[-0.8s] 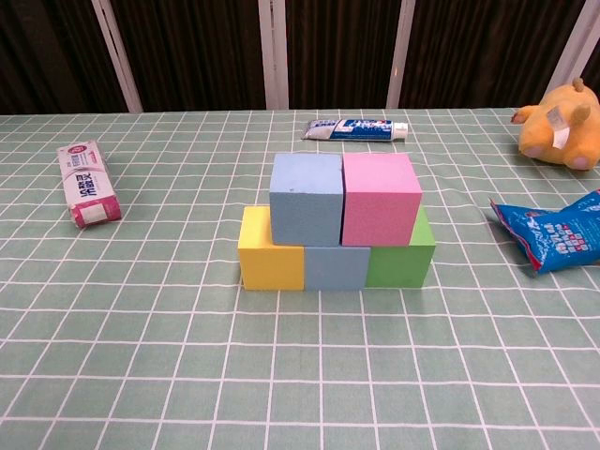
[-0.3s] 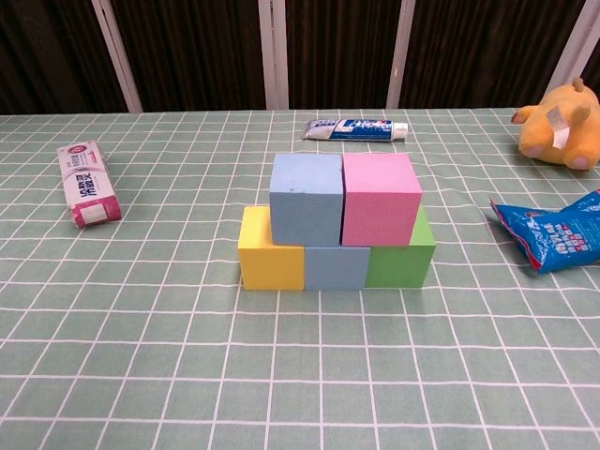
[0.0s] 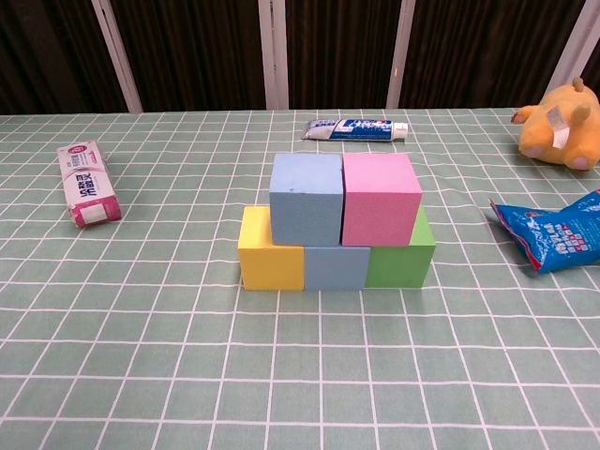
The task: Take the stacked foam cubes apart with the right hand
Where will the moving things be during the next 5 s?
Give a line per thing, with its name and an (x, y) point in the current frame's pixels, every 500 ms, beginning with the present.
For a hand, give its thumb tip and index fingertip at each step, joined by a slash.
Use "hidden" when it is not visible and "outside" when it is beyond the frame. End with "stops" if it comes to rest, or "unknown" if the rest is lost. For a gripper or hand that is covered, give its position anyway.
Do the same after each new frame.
green foam cube: (398, 247) (398, 247) (398, 247) (398, 247) (398, 247) (394, 252) (386, 240) (389, 186) (455, 115) (464, 108) (413, 159)
pink foam cube: (381, 199) (381, 199) (381, 199) (381, 199) (381, 199) (374, 200) (362, 185) (343, 145) (330, 168) (328, 182) (327, 182)
blue foam cube: (307, 199) (307, 199) (307, 199) (307, 199) (307, 199) (300, 199) (286, 196) (273, 187) (267, 183) stops
blue foam cube: (336, 247) (336, 247) (336, 247) (336, 247) (336, 247) (331, 250) (319, 248) (306, 236) (302, 230) stops
yellow foam cube: (272, 247) (272, 247) (272, 247) (272, 247) (272, 247) (267, 246) (256, 243) (245, 237) (240, 234) stops
right robot hand: outside (598, 253)/(587, 127) (508, 272)/(493, 151) (437, 273)/(433, 164) (396, 272)/(406, 172) (377, 268)/(397, 183) (365, 251)/(387, 173) (368, 199)/(380, 131) (433, 135)/(437, 66) (441, 121)/(454, 57) (452, 144)/(468, 63)

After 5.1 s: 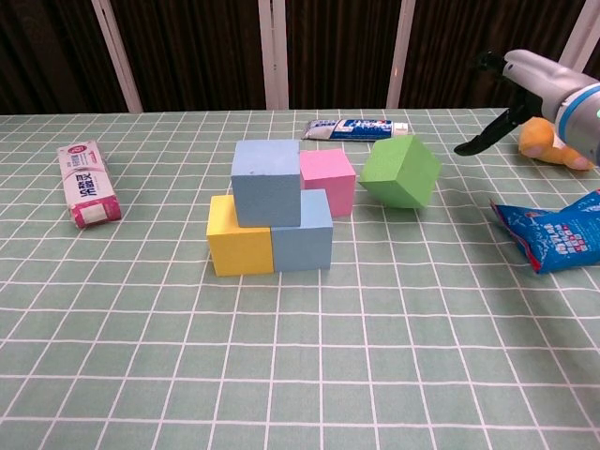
green foam cube: (400, 172) (425, 187) (430, 190) stops
pink foam cube: (327, 182) (327, 182) (327, 182) (327, 182) (327, 182) (325, 182) (320, 182) (320, 182) (327, 163) (328, 178) (328, 178)
blue foam cube: (267, 183) (267, 183) (267, 183) (267, 183) (267, 183) (267, 183) (267, 183) (262, 181) (221, 169) (194, 197) (194, 197)
blue foam cube: (302, 230) (302, 230) (302, 230) (302, 230) (302, 230) (302, 230) (302, 230) (293, 233) (346, 149) (438, 119) (434, 221)
right robot hand: (456, 150)/(472, 64) (445, 236)/(433, 137) (418, 291)/(399, 182) (389, 287)/(380, 190) (363, 269)/(357, 179) (327, 267)/(326, 180) (305, 254)/(304, 189) (298, 246)/(307, 195) (350, 161)/(362, 112) (443, 131)/(457, 80) (446, 238)/(443, 175)

